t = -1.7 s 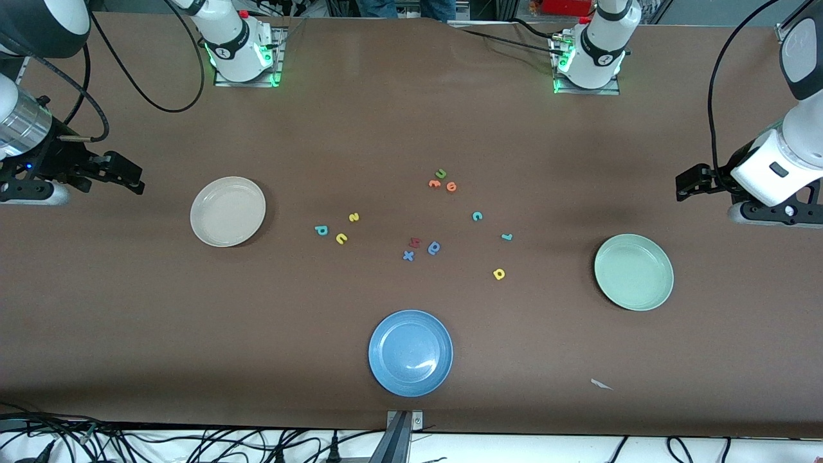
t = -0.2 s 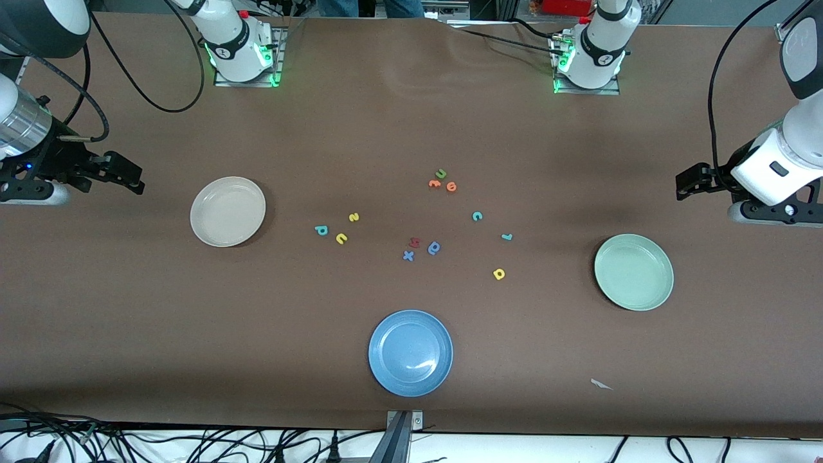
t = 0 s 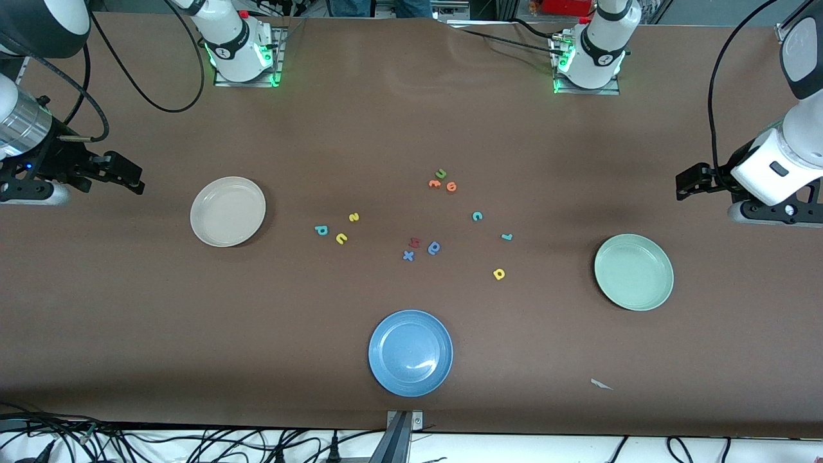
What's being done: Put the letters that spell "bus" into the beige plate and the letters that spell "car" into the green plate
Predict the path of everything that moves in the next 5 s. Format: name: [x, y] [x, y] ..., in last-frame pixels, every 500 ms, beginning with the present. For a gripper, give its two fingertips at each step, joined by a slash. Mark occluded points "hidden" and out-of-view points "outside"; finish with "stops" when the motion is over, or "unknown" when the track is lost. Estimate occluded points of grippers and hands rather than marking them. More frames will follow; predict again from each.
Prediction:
robot's left gripper: [679, 195]/[729, 197] [679, 195]/[729, 197] [679, 195]/[729, 197] [679, 195]/[729, 197] [679, 195]/[729, 197] [681, 193]/[732, 196] [689, 189]/[741, 191] [692, 183]/[745, 185] [692, 180]/[744, 182] [695, 169]/[748, 171] [692, 169]/[745, 171]

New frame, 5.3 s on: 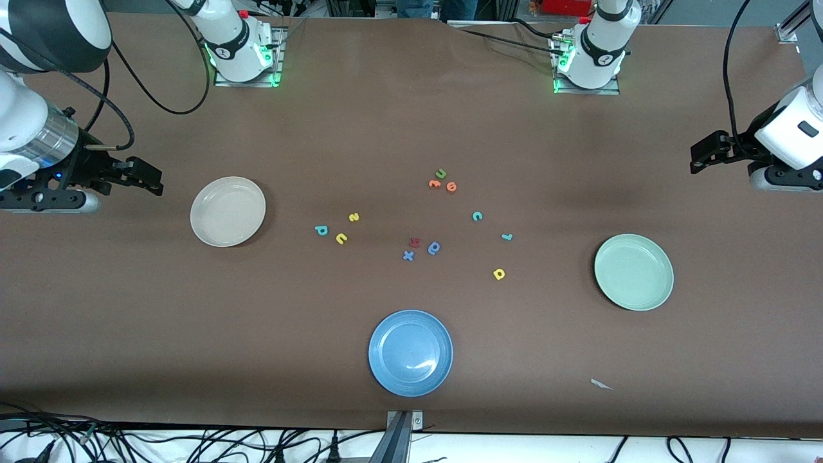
robot's left gripper: [693, 169]/[745, 171] [696, 169]/[748, 171] [691, 174]/[742, 176] [657, 203]/[703, 206] [581, 234]/[623, 237] [512, 258]/[548, 254] [487, 272]/[520, 264] [481, 276]/[512, 268] [481, 280]/[508, 273] stops
robot's right gripper: [111, 191]/[159, 191] [122, 194]/[168, 191] [215, 209]/[257, 196] [284, 227]/[308, 216] [300, 235]/[323, 226] [311, 235]/[334, 227] [315, 235]/[329, 230] [306, 237]/[316, 233] [236, 225]/[247, 223] [226, 221]/[247, 217] [270, 225]/[304, 227]

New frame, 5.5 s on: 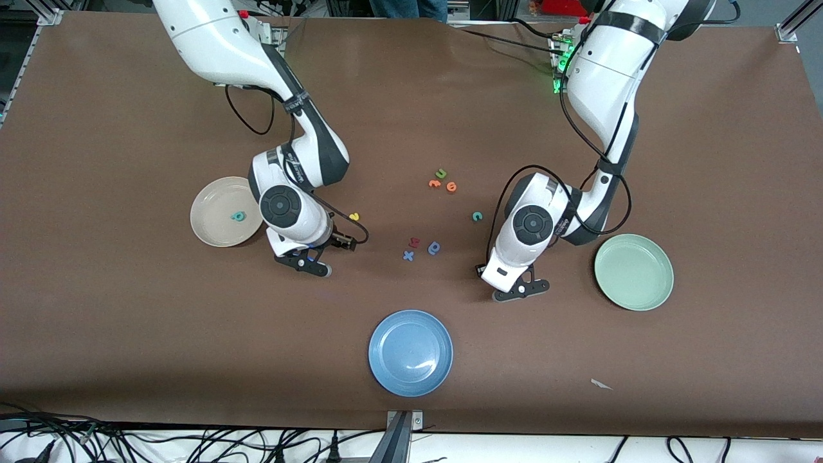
robot's left gripper: [490, 276]/[501, 273] [495, 278]/[506, 276] [552, 288]/[564, 287] [616, 278]/[628, 279] [617, 272]/[637, 277] [566, 264]/[600, 268] [506, 249]/[537, 248] [495, 242]/[524, 239] [493, 237]/[518, 235] [494, 236]/[512, 235] [496, 236]/[510, 235]
robot's right gripper: [320, 236]/[346, 245] [337, 234]/[358, 246] [332, 237]/[348, 247] [337, 238]/[345, 243] [298, 240]/[306, 243] [225, 223]/[235, 223] [216, 201]/[231, 201] [222, 209]/[254, 211] [302, 211]/[327, 222] [334, 214]/[352, 228] [344, 212]/[359, 225]

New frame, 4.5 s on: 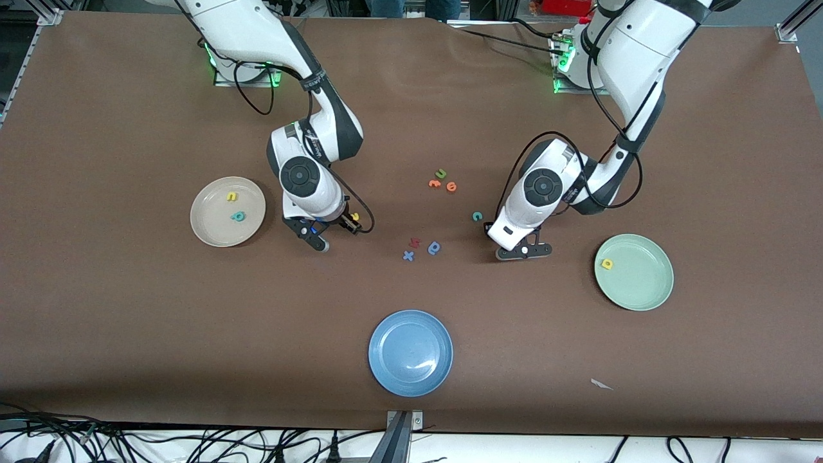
yellow letter s: [354, 217] hidden hidden hidden hidden hidden [206, 217] stops
robot's left gripper: [494, 236]/[511, 235] [496, 236]/[509, 235] [497, 236]/[508, 235] [497, 236]/[508, 235] [509, 241]/[520, 240] [582, 258]/[593, 259] [623, 257]/[645, 263] [547, 251]/[581, 253] [484, 228]/[516, 225] [465, 219]/[493, 213] [468, 221]/[489, 215]
robot's right gripper: [335, 214]/[353, 228] [345, 213]/[359, 225] [349, 218]/[356, 223] [272, 224]/[280, 227] [210, 223]/[219, 224] [194, 222]/[222, 224] [181, 229]/[219, 227] [163, 214]/[209, 207] [131, 191]/[176, 188] [86, 159]/[132, 159] [93, 181]/[140, 181]

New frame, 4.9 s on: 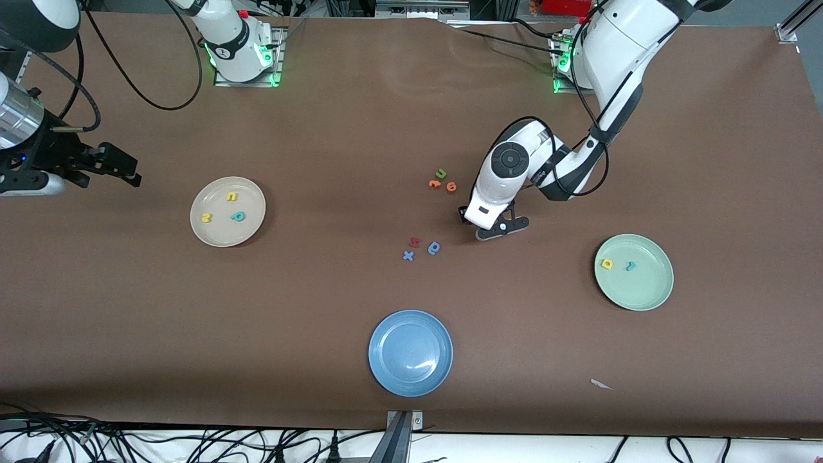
robot's left gripper: [468, 221]/[489, 215] [467, 218]/[483, 213] [467, 218]/[479, 214] [468, 218]/[478, 215] [469, 219]/[478, 216] [503, 238]/[513, 235] [585, 261]/[596, 260] [629, 261]/[645, 264] [638, 271]/[678, 275] [651, 245]/[694, 247] [685, 191]/[734, 192]

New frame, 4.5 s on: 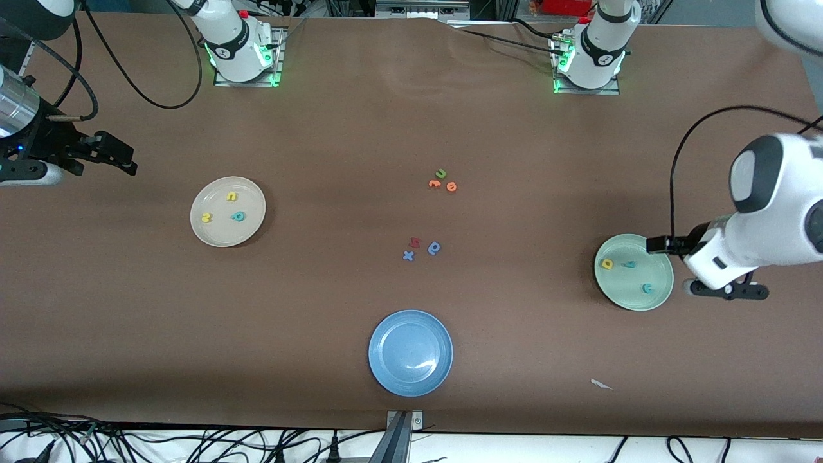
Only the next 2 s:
robot's left gripper: [650, 247]/[693, 249] [683, 192]/[732, 194] [694, 173]/[746, 175] stops

